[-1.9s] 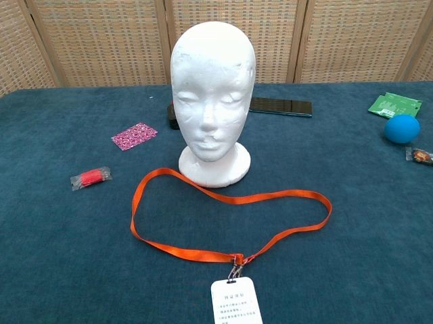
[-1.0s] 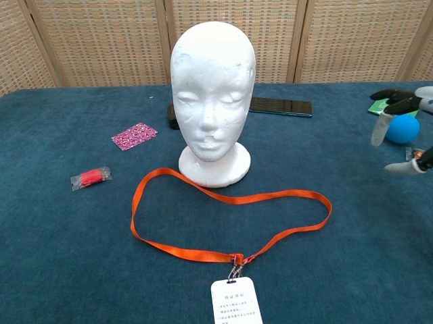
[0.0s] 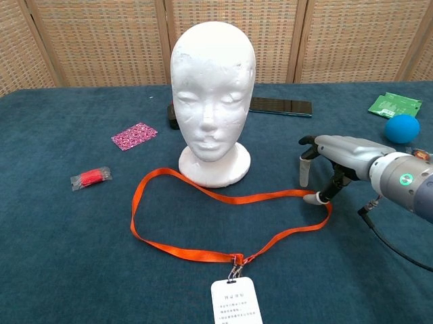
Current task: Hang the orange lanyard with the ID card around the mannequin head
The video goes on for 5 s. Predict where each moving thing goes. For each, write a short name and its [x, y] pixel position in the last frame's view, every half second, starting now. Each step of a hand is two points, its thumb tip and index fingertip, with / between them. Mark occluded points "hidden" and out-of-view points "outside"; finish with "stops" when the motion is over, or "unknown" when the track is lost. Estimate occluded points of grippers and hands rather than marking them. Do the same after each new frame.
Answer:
left robot hand: outside outside outside outside [116, 158]/[133, 128] [156, 168]/[165, 154] [163, 174]/[168, 163] [165, 175]/[168, 169] [161, 171]/[162, 168] [143, 169]/[144, 166] [134, 157]/[136, 153]
right robot hand: [304, 198]/[304, 186] [298, 196]/[301, 190] [299, 194]/[305, 191] [298, 192]/[305, 189] [297, 191]/[303, 188] [298, 193]/[304, 190] [299, 195]/[305, 192] [299, 195]/[305, 193] [301, 197]/[307, 195] [305, 201]/[312, 198] [307, 202]/[315, 199]

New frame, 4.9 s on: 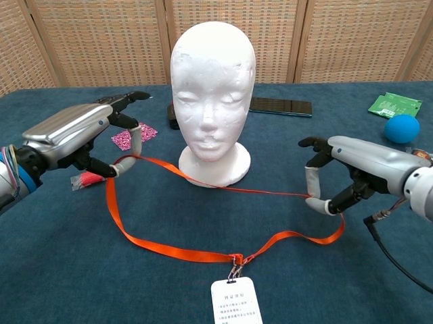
orange lanyard with ID card: [227, 243] [227, 240] [228, 235] [231, 224] [235, 209] [247, 177] [247, 136] [240, 115] [238, 111] [239, 121] [233, 136]
left robot hand: [135, 159]/[136, 155] [133, 146]/[135, 142] [131, 129]/[134, 125] [139, 107]/[143, 102] [144, 78]/[148, 73] [146, 38]/[148, 32] [142, 8]/[144, 5] [139, 0]/[140, 0] [137, 6]/[138, 5] [145, 30]/[143, 25] [158, 45]/[153, 17]
right robot hand: [307, 200]/[315, 197] [307, 209]/[315, 205] [314, 208]/[321, 203] [322, 185]/[329, 180] [329, 149]/[336, 144] [337, 78]/[345, 72] [333, 16]/[341, 14] [320, 0]/[326, 0] [307, 5]/[313, 4] [300, 26]/[307, 21] [299, 46]/[303, 21]

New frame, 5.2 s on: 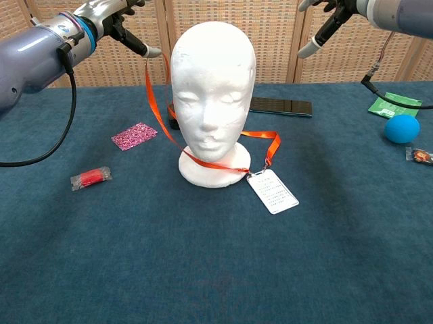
orange lanyard with ID card: [227, 147] [215, 168] [215, 168] [215, 168] [215, 168] [215, 168] [214, 174] [214, 192] [215, 207] stops
left robot hand: [161, 51]/[153, 0] [144, 57]/[135, 0] [53, 62]/[37, 0] outside outside outside outside outside outside outside outside
right robot hand: [299, 55]/[300, 9] [313, 49]/[313, 3] [394, 59]/[391, 4] [404, 125]/[373, 86] [356, 190]/[310, 165] [309, 195]/[274, 185] [294, 213]/[267, 210] [289, 245]/[265, 249] [283, 249]/[257, 255] [343, 202]/[309, 190] [432, 172]/[390, 134]

